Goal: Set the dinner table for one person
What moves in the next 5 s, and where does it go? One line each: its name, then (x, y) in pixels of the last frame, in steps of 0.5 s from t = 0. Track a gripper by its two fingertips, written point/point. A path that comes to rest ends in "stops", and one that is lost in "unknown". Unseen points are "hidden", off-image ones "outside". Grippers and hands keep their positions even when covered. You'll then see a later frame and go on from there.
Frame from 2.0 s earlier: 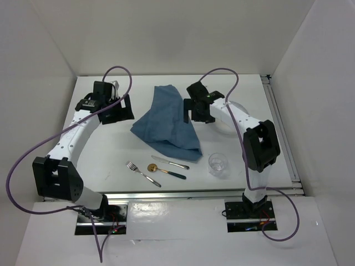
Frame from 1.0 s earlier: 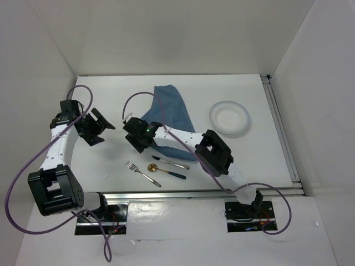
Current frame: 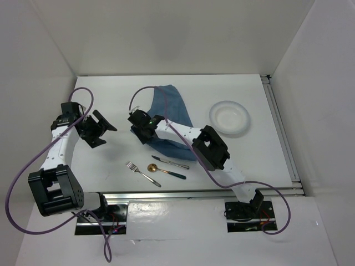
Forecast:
blue cloth placemat: (169, 126) (169, 126) (169, 125) (169, 126) (161, 112) (153, 112) (162, 120) (163, 120) (162, 119) (155, 108) (155, 115)
robot's left gripper: (105, 141)/(116, 129) (109, 142)/(119, 130) (125, 145)/(136, 135) (133, 133)/(139, 128) (129, 111)/(129, 111) (104, 95)/(104, 95) (120, 107)/(130, 100) (121, 144)/(132, 137) (135, 140)/(135, 140) (109, 98)/(109, 98) (101, 126)/(112, 117)
robot's right gripper: (145, 140)/(153, 134) (148, 138)/(148, 138) (154, 121)/(154, 121) (168, 118)/(168, 118) (195, 95)/(195, 95) (214, 94)/(214, 94) (213, 110)/(213, 110) (211, 113)/(211, 113) (201, 114)/(201, 114) (184, 99)/(184, 99) (184, 136)/(198, 134)

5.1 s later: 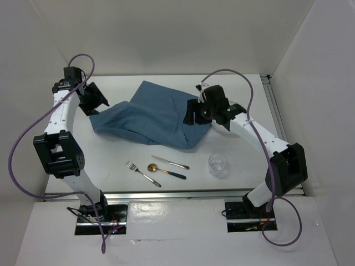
blue cloth placemat: (155, 117) (154, 119) (154, 119) (154, 119) (153, 118) (148, 111) (143, 93) (146, 85) (148, 72) (148, 81) (144, 101)
robot's left gripper: (98, 113)/(108, 105) (92, 113)/(102, 103) (86, 118)/(94, 107) (87, 119)/(95, 109) (92, 113)/(92, 113) (83, 86)/(83, 86) (70, 65)/(70, 65) (60, 52)/(60, 52) (38, 21)/(38, 21) outside (59, 7)/(59, 7)
robot's right gripper: (184, 122)/(195, 120) (167, 97)/(177, 97) (167, 93)/(176, 95) (165, 99)/(172, 100) (166, 99)/(166, 99) (171, 70)/(171, 70) (186, 58)/(186, 58) (194, 47)/(194, 47) (233, 30)/(233, 30) (252, 16)/(252, 16) (206, 24)/(206, 24)

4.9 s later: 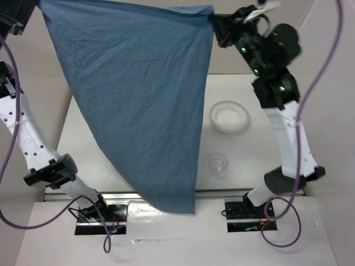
blue cloth placemat: (139, 95) (155, 113) (155, 115) (154, 127) (153, 138) (154, 148) (154, 149) (153, 146) (151, 134) (151, 116) (158, 100)
robot's left gripper: outside (101, 28)/(101, 28) (108, 48)/(108, 48) (97, 70)/(97, 70) (90, 132)/(97, 119) (100, 127)/(110, 115) (110, 133)/(124, 125) (117, 129)/(117, 129) (103, 107)/(103, 107) (95, 93)/(95, 93) (116, 73)/(124, 68)
robot's right gripper: (212, 14)/(212, 14) (210, 41)/(210, 41) (203, 54)/(203, 54) (203, 75)/(203, 75) (193, 135)/(206, 131) (191, 120)/(203, 121) (192, 130)/(205, 133) (194, 134)/(194, 134) (199, 114)/(199, 114) (200, 107)/(200, 107) (195, 81)/(204, 83)

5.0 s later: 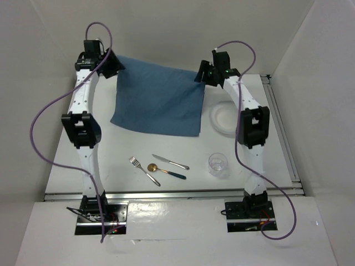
blue cloth placemat: (159, 100) (160, 104) (160, 104) (161, 105) (161, 115) (163, 120) stops
robot's left gripper: (116, 73)/(124, 68) (102, 93)/(106, 90) (110, 117)/(119, 109) (121, 114)/(121, 114) (119, 132)/(119, 132) (107, 131)/(118, 124) (129, 118)/(129, 118) (130, 123)/(130, 123) (126, 119)/(134, 116) (116, 101)/(129, 96) (122, 113)/(134, 108)
robot's right gripper: (195, 81)/(204, 83) (197, 105)/(202, 107) (195, 121)/(206, 127) (196, 125)/(196, 125) (202, 132)/(202, 132) (199, 131)/(210, 134) (191, 121)/(191, 121) (196, 122)/(196, 122) (196, 109)/(211, 112) (245, 120)/(258, 131) (237, 123)/(245, 131)

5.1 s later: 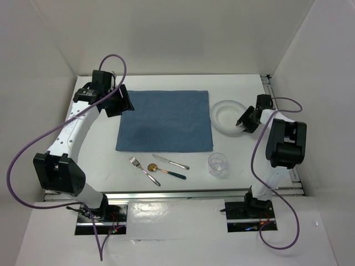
white plate: (230, 116) (205, 110) (181, 111) (175, 116) (170, 120) stops
clear drinking glass: (218, 164) (218, 164) (218, 164) (218, 164) (218, 164) (218, 164) (218, 162) (211, 132) (199, 105) (196, 102) (195, 100)
robot's left gripper: (122, 113)/(134, 108) (120, 105)/(132, 100) (119, 109)/(130, 104) (118, 112)/(129, 108) (119, 114)/(130, 110) (126, 117)/(137, 113) (132, 119)/(144, 116) (132, 119)/(143, 116) (136, 146)/(146, 143) (139, 160)/(149, 156) (137, 171)/(148, 167)
robot's right gripper: (237, 124)/(242, 130) (239, 113)/(241, 114) (190, 113)/(191, 114) (182, 119)/(183, 119) (178, 113)/(191, 121) (218, 119)/(234, 128) (218, 157)/(231, 167) (223, 159)/(223, 159) (205, 105)/(206, 105) (203, 106)/(203, 106) (195, 99)/(210, 105)

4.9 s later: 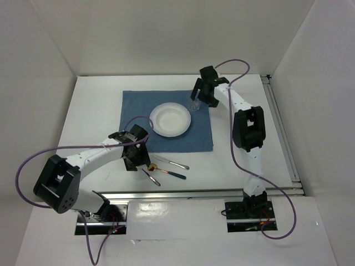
silver fork: (144, 171) (143, 173) (138, 176) (132, 159) (139, 129) (141, 122) stops
gold spoon with dark green handle: (166, 172) (166, 172) (166, 172) (166, 172) (166, 172) (166, 172) (166, 172) (166, 172) (166, 172) (166, 172) (180, 138)
robot's left gripper: (137, 170)/(148, 166) (140, 175)/(148, 171) (137, 174)/(138, 174) (130, 159)/(132, 158) (138, 123)/(140, 123) (141, 119)/(142, 119) (138, 122)/(144, 122) (129, 111)/(145, 111) (117, 106)/(136, 103) (118, 112)/(135, 109) (116, 107)/(134, 104)
robot's right gripper: (194, 100)/(209, 106) (199, 86)/(215, 93) (200, 95)/(216, 101) (202, 96)/(218, 102) (209, 98)/(226, 105) (214, 108)/(231, 114) (214, 128)/(231, 133) (181, 160)/(192, 156) (169, 175)/(177, 167) (170, 175)/(171, 173) (172, 145)/(174, 144)

